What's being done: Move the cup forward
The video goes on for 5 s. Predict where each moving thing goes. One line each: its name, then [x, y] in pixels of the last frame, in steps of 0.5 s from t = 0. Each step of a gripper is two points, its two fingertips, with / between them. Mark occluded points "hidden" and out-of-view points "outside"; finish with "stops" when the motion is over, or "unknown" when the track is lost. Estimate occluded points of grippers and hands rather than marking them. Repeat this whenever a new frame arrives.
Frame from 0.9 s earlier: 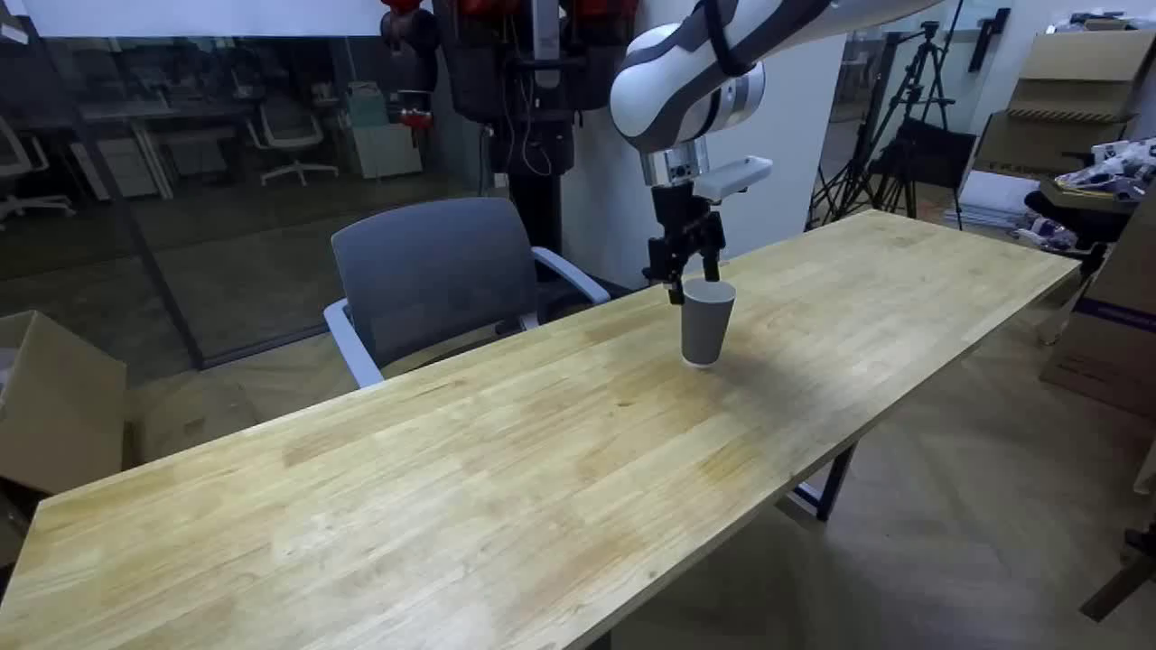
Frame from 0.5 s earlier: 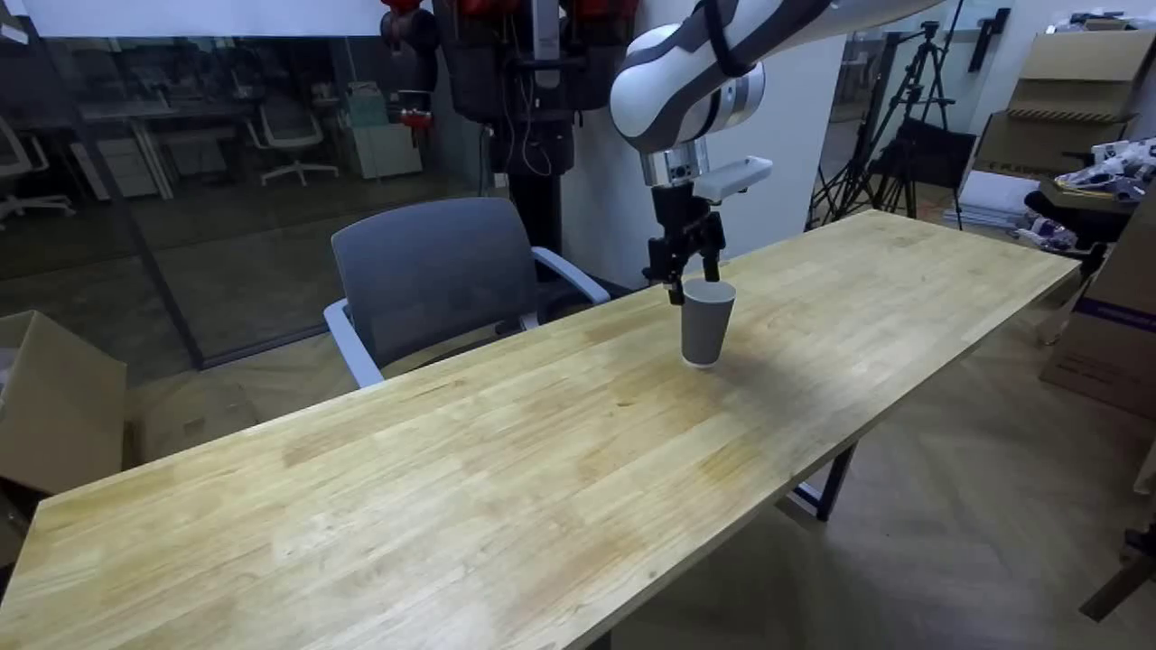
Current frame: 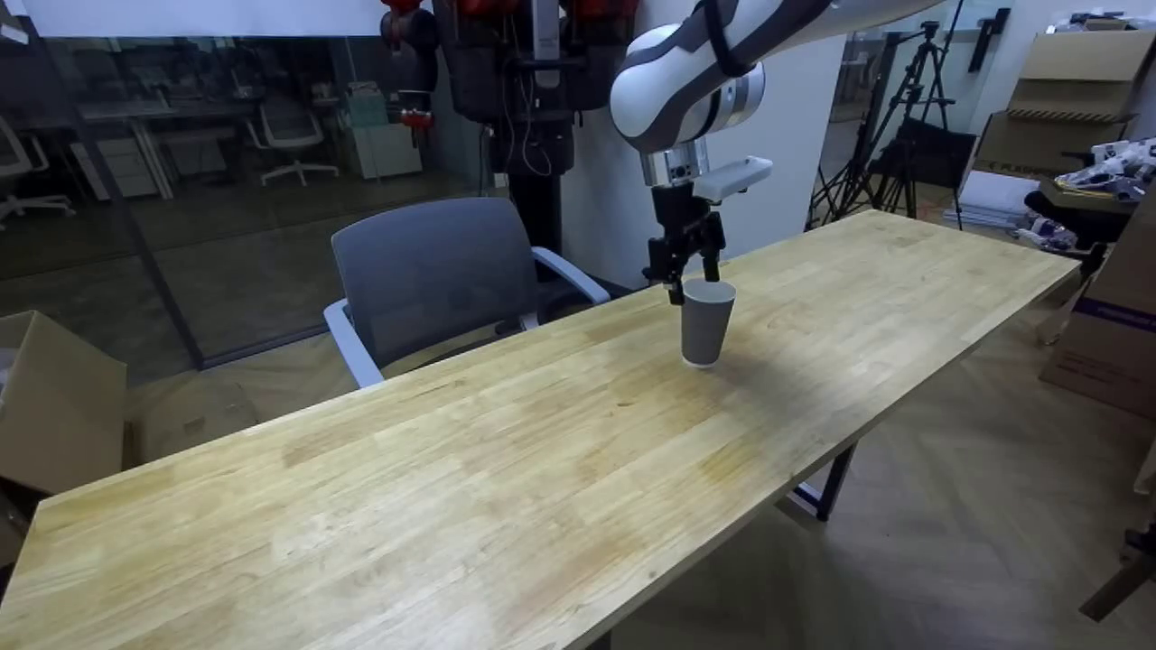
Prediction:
gripper: [712, 282]/[680, 304] [712, 282]/[680, 304] [701, 269]/[668, 291] [711, 256]/[673, 276] [704, 261]/[668, 281] [714, 257]/[677, 277] [773, 261]/[730, 273] [784, 266]/[741, 277] [785, 267]/[746, 277] [764, 270]/[727, 280] [745, 291]/[714, 301]

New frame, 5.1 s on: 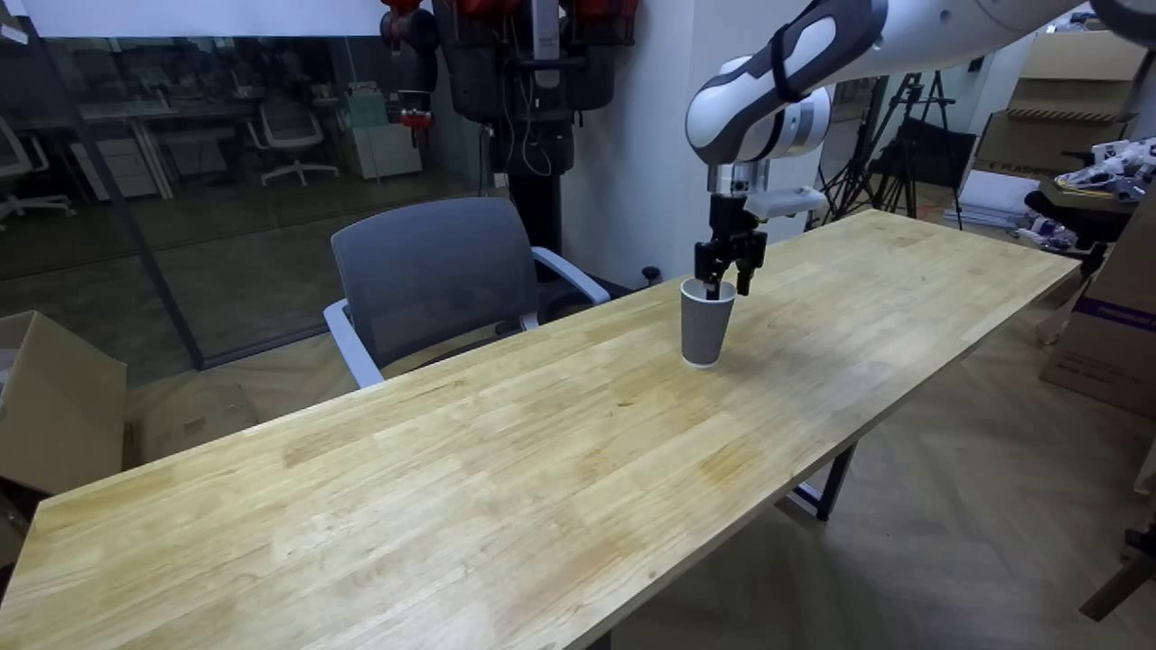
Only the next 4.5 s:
gray paper cup: [706, 323] [706, 319] [705, 311] [708, 316] [713, 337] [719, 357] [730, 376] [739, 390] stops
gripper: [742, 294]/[714, 303] [727, 294]/[717, 298] [720, 287]/[719, 288] [726, 282]/[725, 282] [737, 288]/[736, 289] [737, 332]/[736, 333] [756, 359]/[754, 360] [787, 364]/[762, 370] [814, 335]/[762, 343] [831, 296]/[777, 303]

